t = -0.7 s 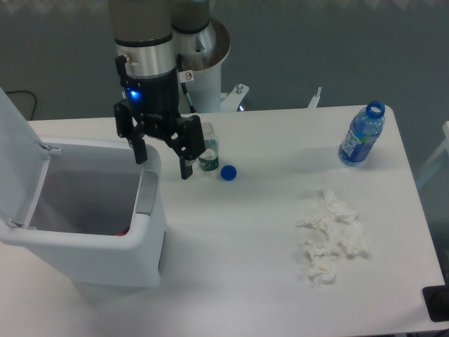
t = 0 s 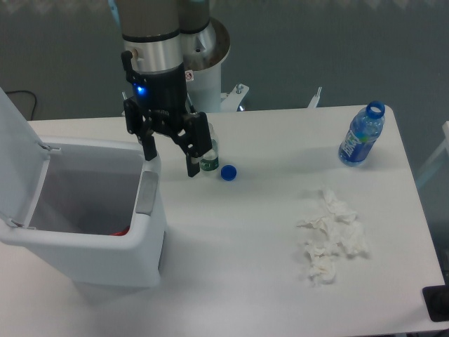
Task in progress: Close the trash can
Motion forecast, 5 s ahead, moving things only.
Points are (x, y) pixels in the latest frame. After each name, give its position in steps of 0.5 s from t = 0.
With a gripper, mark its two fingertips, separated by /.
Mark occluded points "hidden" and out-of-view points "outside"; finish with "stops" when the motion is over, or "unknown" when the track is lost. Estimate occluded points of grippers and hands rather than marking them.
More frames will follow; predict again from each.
white trash can lid: (13, 160) (13, 160) (13, 160) (13, 160) (13, 160) (13, 160) (13, 160) (13, 160) (15, 160) (22, 160) (42, 168)
gripper: (192, 174)/(153, 159) (181, 141)/(142, 129) (143, 105)/(104, 96) (87, 88)/(46, 76) (32, 76)/outside outside outside outside outside outside (43, 159)/(2, 139)

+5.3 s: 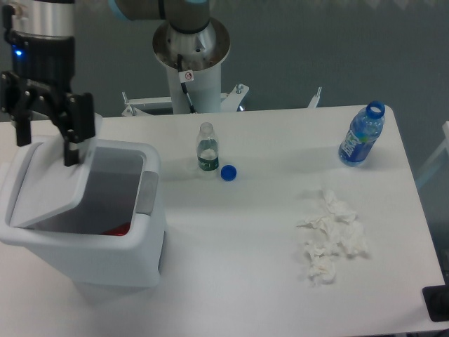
white trash can lid: (55, 173) (51, 176) (62, 182) (67, 184) (71, 185) (72, 187) stops
gripper: (69, 165)/(24, 147) (107, 171)/(59, 158) (141, 179)/(90, 169) (153, 186)/(102, 177) (163, 195)/(113, 186) (176, 200)/(125, 191) (178, 207)/(128, 198) (178, 210)/(129, 200) (179, 212)/(130, 202) (182, 209)/(132, 200) (224, 190)/(173, 184)

